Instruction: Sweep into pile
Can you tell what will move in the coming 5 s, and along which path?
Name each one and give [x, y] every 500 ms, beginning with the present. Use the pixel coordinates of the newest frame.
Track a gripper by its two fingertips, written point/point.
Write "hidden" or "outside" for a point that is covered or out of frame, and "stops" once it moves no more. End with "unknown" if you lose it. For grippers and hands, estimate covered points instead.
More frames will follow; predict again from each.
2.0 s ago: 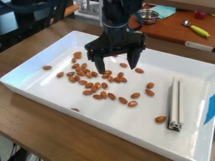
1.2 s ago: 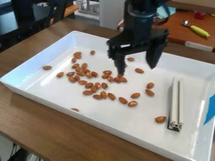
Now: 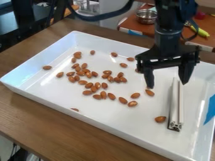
silver aluminium bar: [176, 104] [176, 104] [176, 104] [166, 102] [150, 98] [133, 94] [114, 88] [92, 80] [61, 68] [69, 73] [111, 65]
brown almonds: [100, 79] [100, 79] [100, 79] [99, 79] [98, 79] [96, 78] [90, 76] [80, 74] [57, 72] stops
black robot gripper: [151, 88]/[184, 84] [157, 99]/[188, 97] [165, 105]/[187, 104] [159, 105]/[176, 105] [143, 101]/[159, 101] [126, 96]/[141, 96] [107, 89]/[121, 91] [86, 81]/[99, 84] [55, 69]/[67, 73] [62, 75]/[77, 78] [104, 68]/[119, 68]

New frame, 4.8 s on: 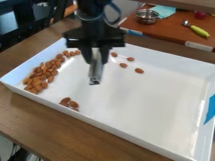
silver aluminium bar: [96, 61] [134, 71] [151, 77] [154, 76] [128, 67] [107, 60] [97, 56] [94, 55] [85, 59] [72, 68] [77, 69]
brown almonds: [56, 73] [56, 73] [56, 73] [58, 72] [58, 70] [58, 69] [57, 69] [56, 69] [54, 70] [46, 79] [41, 86]
black robot gripper: [89, 64]/[104, 64] [127, 75]/[142, 75] [143, 79]/[158, 79] [146, 78]/[160, 78] [121, 70]/[134, 69] [101, 64]/[113, 62] [91, 59]/[103, 57] [88, 57]/[98, 54] [79, 62]/[89, 58] [66, 71]/[77, 66] [70, 74]/[82, 68]

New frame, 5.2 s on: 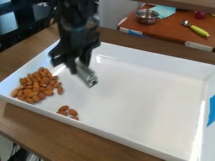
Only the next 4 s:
silver aluminium bar: [81, 69] [107, 80] [106, 103] [95, 104] [70, 97] [56, 90] [75, 74] [137, 76] [158, 96]
brown almonds: [40, 88] [40, 88] [40, 88] [40, 88] [38, 87] [36, 85] stops
black robot gripper: [74, 74]/[86, 68] [99, 85]/[113, 81] [99, 106]/[114, 106] [88, 104]/[103, 105] [62, 96]/[77, 98] [48, 88]/[63, 91] [68, 75]/[83, 76] [129, 80]/[145, 78] [147, 93]/[169, 95]

